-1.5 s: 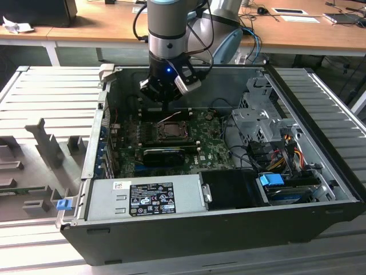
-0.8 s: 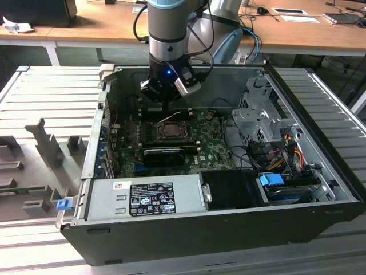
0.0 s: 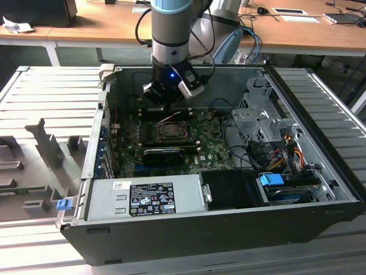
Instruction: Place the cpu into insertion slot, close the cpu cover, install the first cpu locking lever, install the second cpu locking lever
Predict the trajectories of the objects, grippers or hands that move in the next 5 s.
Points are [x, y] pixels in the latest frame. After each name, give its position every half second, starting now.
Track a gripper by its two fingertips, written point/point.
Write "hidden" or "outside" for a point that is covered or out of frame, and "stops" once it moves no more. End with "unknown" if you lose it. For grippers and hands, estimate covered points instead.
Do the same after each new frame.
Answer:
gripper: [169, 118]/[169, 118] [173, 118]/[173, 118] [176, 119]/[176, 119] [179, 122]/[178, 122] [179, 124]/[179, 124] stops

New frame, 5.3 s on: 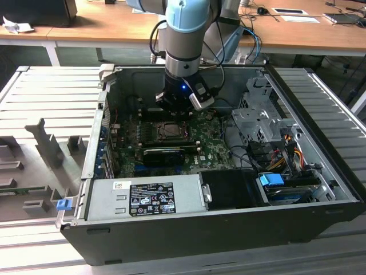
gripper: [180, 125]/[180, 125] [180, 122]/[180, 122] [180, 122]/[180, 122] [180, 122]/[180, 122] [180, 123]/[180, 123] [180, 123]/[180, 123] [181, 117]/[180, 117] [181, 115]/[181, 115] [181, 121]/[181, 121] [182, 122]/[182, 122] [183, 126]/[182, 126]

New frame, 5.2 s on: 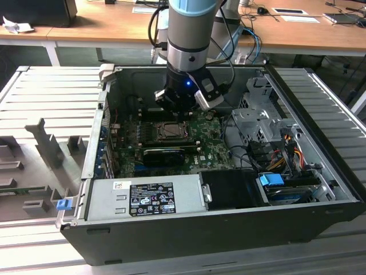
gripper: [183, 127]/[183, 127] [184, 132]/[184, 132] [185, 136]/[184, 136] [184, 138]/[183, 138] [176, 139]/[176, 140] [169, 142]/[169, 142] [169, 143]/[168, 143] [167, 142]/[167, 142] [166, 144]/[166, 144] [165, 145]/[165, 145] [163, 146]/[163, 146]

